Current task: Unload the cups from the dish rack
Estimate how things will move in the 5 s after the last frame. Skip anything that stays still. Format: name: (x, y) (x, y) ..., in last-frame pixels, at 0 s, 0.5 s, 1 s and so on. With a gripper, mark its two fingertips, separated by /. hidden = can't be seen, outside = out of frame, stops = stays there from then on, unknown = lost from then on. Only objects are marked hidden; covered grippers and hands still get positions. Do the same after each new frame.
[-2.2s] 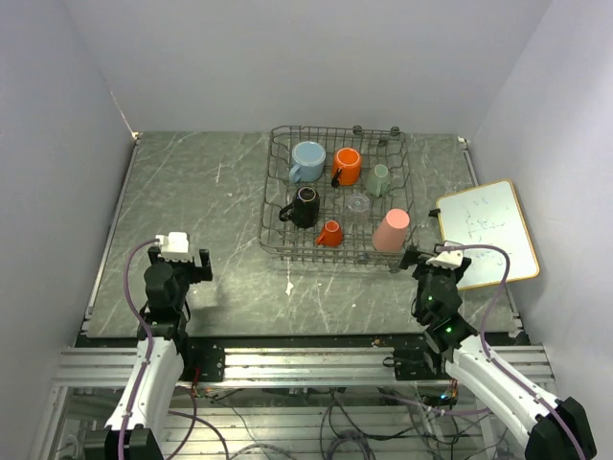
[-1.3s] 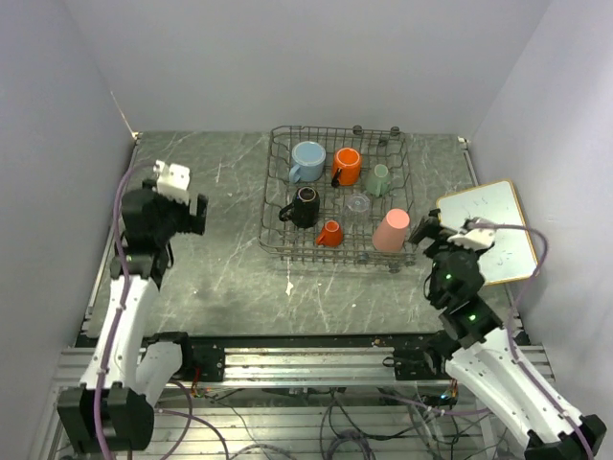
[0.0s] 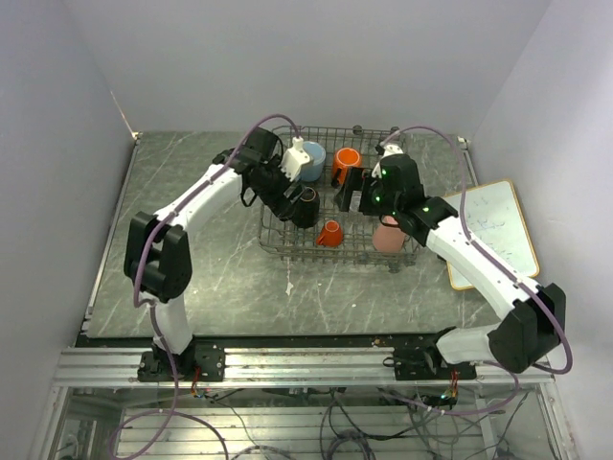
black mug: (303, 207) (303, 207) (303, 207) (302, 201) (293, 185) (283, 168) (299, 173) (310, 179) (305, 188) (283, 204) (270, 210)
robot's left gripper: (279, 195)/(294, 215) (286, 203)/(296, 218) (290, 214)/(293, 219) (289, 217)/(292, 220) (282, 185)/(286, 187) (280, 191)/(282, 191) (297, 199)/(297, 198) (299, 203)/(299, 203) (240, 167)/(265, 188) (241, 198)/(262, 215) (240, 198)/(263, 211)
robot's right gripper: (336, 198)/(368, 200) (351, 200)/(382, 203) (351, 198)/(382, 202) (347, 202)/(376, 205) (342, 200)/(370, 200) (333, 201)/(358, 185) (314, 189)/(338, 165) (321, 170)/(322, 169) (327, 176)/(329, 175) (294, 207)/(295, 207) (281, 209)/(283, 209)

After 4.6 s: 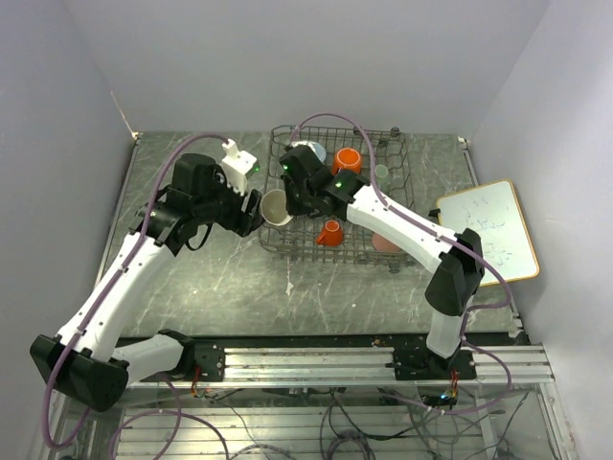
black mug: (277, 208) (267, 211) (259, 215) (247, 220) (220, 221) (216, 196) (213, 176) (197, 171) (191, 170) stops
robot's left gripper: (241, 205)/(262, 219) (239, 201)/(261, 214) (239, 204)/(251, 210) (236, 208)/(239, 210) (212, 212)/(212, 212) (203, 182)/(203, 182) (207, 169)/(207, 169) (187, 163)/(188, 163) (175, 163)/(193, 162) (166, 153)/(195, 154) (174, 191)/(203, 195)
robot's right gripper: (289, 207)/(291, 206) (277, 211)/(279, 211) (270, 216)/(272, 215) (260, 223)/(262, 223) (258, 200)/(273, 202) (308, 168)/(335, 174) (325, 180)/(353, 186) (325, 175)/(352, 181) (324, 177)/(352, 184) (291, 169)/(316, 174) (285, 165)/(308, 172)

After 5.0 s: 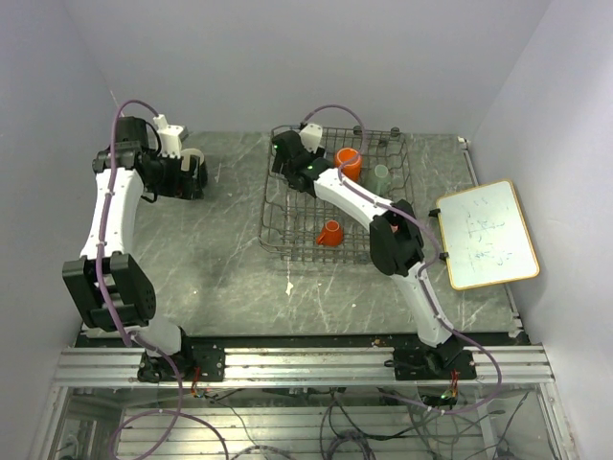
light blue mug: (307, 161) (307, 161) (311, 162) (312, 160) (312, 161) (312, 161) (311, 162) (302, 169) (297, 175) (288, 181) (277, 182)
robot's left gripper: (175, 191)/(203, 196) (175, 188)/(204, 194) (177, 193)/(205, 197) (177, 193)/(206, 198) (177, 192)/(206, 197) (178, 193)/(206, 199) (180, 197)/(208, 204) (185, 203)/(211, 211) (194, 206)/(219, 216) (221, 213)/(245, 232) (224, 196)/(246, 223)
robot's right gripper: (284, 164)/(306, 171) (289, 166)/(307, 172) (310, 176)/(324, 180) (304, 164)/(318, 166) (311, 177)/(322, 178) (312, 173)/(319, 173) (312, 171)/(316, 171) (303, 155)/(308, 155) (301, 164)/(305, 164) (294, 168)/(298, 170) (288, 170)/(292, 172)

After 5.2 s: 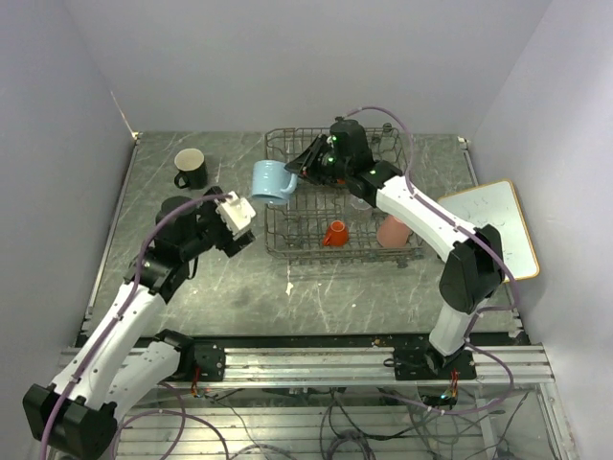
light blue mug: (273, 182) (254, 187) (238, 193) (235, 194) (234, 196) (233, 194) (231, 188) (230, 182) (233, 180) stops
robot's left gripper: (229, 200)/(250, 229) (224, 189)/(245, 214) (216, 184)/(235, 203) (219, 186)/(220, 187) (223, 181)/(224, 182) (219, 176)/(220, 177) (218, 180)/(219, 181) (219, 177)/(220, 177) (221, 175)/(223, 176) (212, 152)/(228, 158) (192, 146)/(224, 160)
robot's right gripper: (287, 168)/(291, 170) (271, 170)/(273, 173) (256, 181)/(258, 185) (253, 190)/(255, 194) (284, 162)/(291, 178) (333, 149)/(344, 165) (344, 157)/(357, 173) (350, 158)/(367, 172) (343, 158)/(365, 168) (333, 165)/(356, 172) (320, 170)/(338, 174)

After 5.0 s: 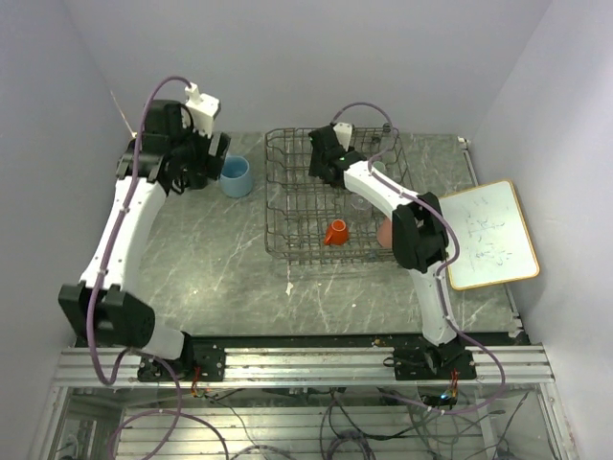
large orange mug with black handle: (343, 166) (343, 166) (344, 167) (344, 167) (342, 159) (329, 146) (298, 151) (264, 185) (259, 212) (248, 197) (225, 191)
robot's left gripper: (192, 149)/(223, 164) (190, 177)/(220, 195) (190, 177)/(220, 196) (189, 174)/(220, 192) (190, 175)/(221, 193) (191, 181)/(222, 198) (206, 193)/(231, 216) (211, 191)/(231, 225) (215, 195)/(234, 230) (206, 206)/(230, 236) (193, 187)/(222, 211)
robot's right gripper: (319, 170)/(338, 174) (328, 172)/(345, 174) (332, 173)/(345, 175) (338, 180)/(343, 180) (339, 174)/(343, 174) (333, 139)/(337, 139) (301, 169)/(304, 170) (271, 198)/(272, 199) (256, 210)/(257, 212) (248, 181)/(247, 183) (214, 184)/(214, 186)

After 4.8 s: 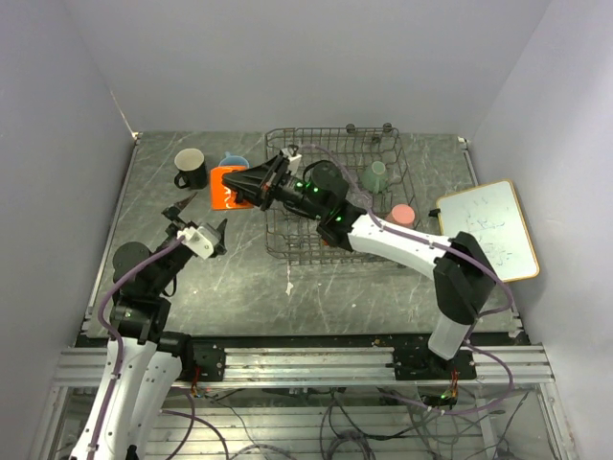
large orange mug with black handle: (231, 188) (217, 196) (210, 197) (198, 192) (157, 210) (155, 206) (158, 198) stops
robot's left gripper: (196, 192)/(224, 218) (192, 187)/(218, 207) (194, 188)/(196, 189) (180, 181)/(183, 182) (140, 209)/(142, 210) (143, 211)/(145, 212) (146, 198)/(149, 198) (140, 194)/(156, 197) (116, 155)/(151, 162) (145, 170)/(177, 180) (152, 178)/(183, 187)
robot's right gripper: (223, 177)/(223, 179) (209, 185)/(208, 188) (205, 187)/(204, 190) (253, 160)/(263, 183) (323, 155)/(347, 171) (348, 163)/(376, 177) (364, 170)/(395, 182) (373, 175)/(404, 186) (368, 168)/(394, 173) (367, 186)/(388, 188) (371, 189)/(384, 190)

